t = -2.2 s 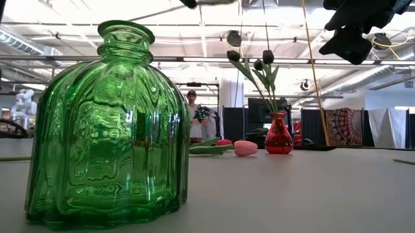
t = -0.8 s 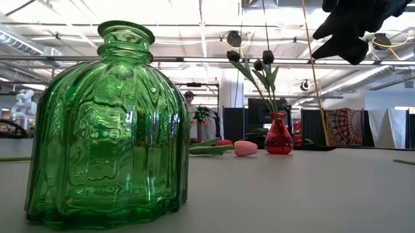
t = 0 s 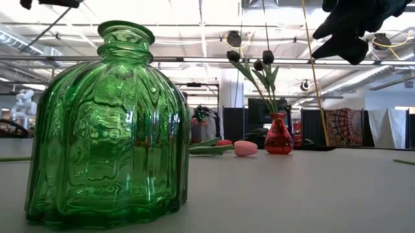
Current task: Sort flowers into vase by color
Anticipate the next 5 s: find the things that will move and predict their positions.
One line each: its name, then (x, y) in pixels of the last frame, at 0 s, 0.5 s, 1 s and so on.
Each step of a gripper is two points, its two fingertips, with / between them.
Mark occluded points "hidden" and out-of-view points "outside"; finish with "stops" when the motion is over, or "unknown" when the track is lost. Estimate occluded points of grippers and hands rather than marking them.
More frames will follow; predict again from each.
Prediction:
red tulip with green stem: (68, 9) (77, 14) (84, 10) (104, 9) (144, 14) (160, 34) (168, 52) (170, 53) (171, 52) (171, 50) (171, 49)
robot's left gripper: (84, 0)/(84, 0) (88, 6)/(88, 6) (97, 0)/(97, 0) outside (153, 3)/(153, 3) (166, 23)/(166, 23) (173, 42)/(173, 42) (177, 43)/(177, 43) (177, 42)/(177, 42) (176, 40)/(176, 40) (175, 39)/(175, 39)

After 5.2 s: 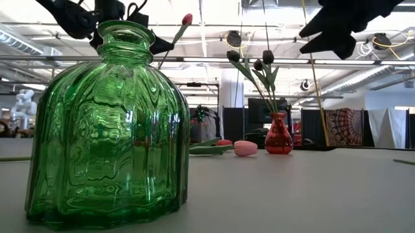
red tulip with green stem: (171, 48) (173, 49) (176, 52) (174, 56) (174, 60) (172, 64) (167, 68) (162, 72) stops
robot's left gripper: (175, 41)/(175, 41) (178, 44)/(178, 44) (181, 43)/(181, 43) (179, 48)/(179, 48) (178, 56)/(178, 54) (177, 60)/(177, 59) (173, 70)/(174, 68) (162, 76)/(163, 74) (148, 88)/(151, 83) (122, 93)/(126, 87) (128, 85)/(132, 77)
robot's right gripper: (300, 38)/(301, 52) (294, 32)/(295, 47) (290, 24)/(291, 40) (289, 21)/(290, 38) (289, 21)/(290, 38) (289, 21)/(290, 38) (290, 22)/(291, 38) (290, 24)/(290, 38) (291, 24)/(290, 38) (296, 35)/(295, 47) (300, 43)/(299, 53)

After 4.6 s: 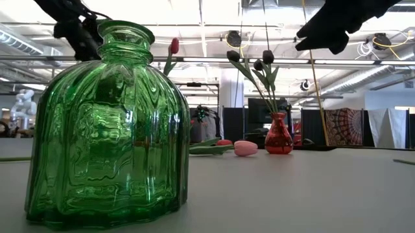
red tulip with green stem: (88, 151) (88, 151) (88, 151) (88, 151) (88, 151) (88, 151) (88, 151) (89, 145) (105, 107) (130, 49) (117, 18)
robot's left gripper: (120, 92)/(124, 85) (135, 81)/(138, 74) (129, 83)/(132, 73) (94, 123)/(96, 116) (82, 148)/(85, 146) (81, 149)/(85, 146) (84, 149)/(86, 148) (98, 140)/(99, 140) (134, 108)/(134, 108) (149, 37)/(149, 37) (127, 7)/(127, 7)
robot's right gripper: (297, 38)/(296, 49) (301, 45)/(300, 55) stops

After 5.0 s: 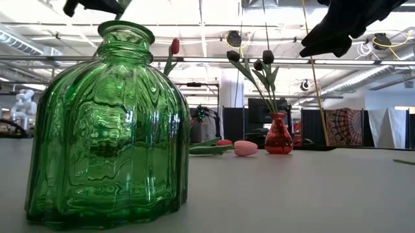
red tulip with green stem: (117, 18) (104, 21) (121, 36) (123, 31) (134, 37) (143, 43) (147, 49) (150, 58) (156, 70) (156, 71) hidden
robot's left gripper: (127, 7)/(127, 7) (114, 8)/(114, 8) (128, 24)/(129, 23) (133, 18)/(134, 18) (147, 21)/(148, 21) (155, 32)/(156, 32) (158, 36)/(159, 36) (157, 47)/(161, 43) (154, 44)/(157, 38) (162, 34)/(164, 26) (176, 66)/(179, 59)

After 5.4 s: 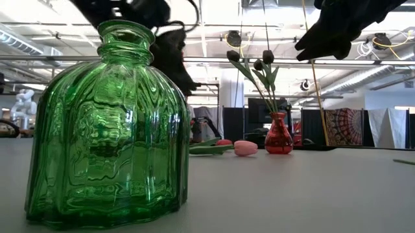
robot's left gripper: (192, 86)/(196, 81) (193, 100)/(198, 98) (193, 112)/(198, 112) (190, 121)/(195, 121) (182, 138)/(186, 139) (188, 137)/(192, 138) (189, 137)/(192, 138) (191, 138)/(191, 138) (197, 129)/(198, 129) (202, 119)/(208, 118) (196, 120)/(203, 119)

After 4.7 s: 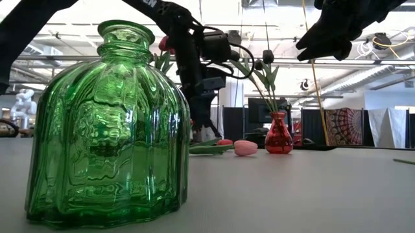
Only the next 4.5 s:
robot's left gripper: (200, 119)/(206, 118) (195, 123)/(201, 122) (187, 136)/(194, 136) (184, 140)/(191, 140) (180, 140)/(187, 140) (178, 140)/(182, 140) (182, 140)/(184, 140) stops

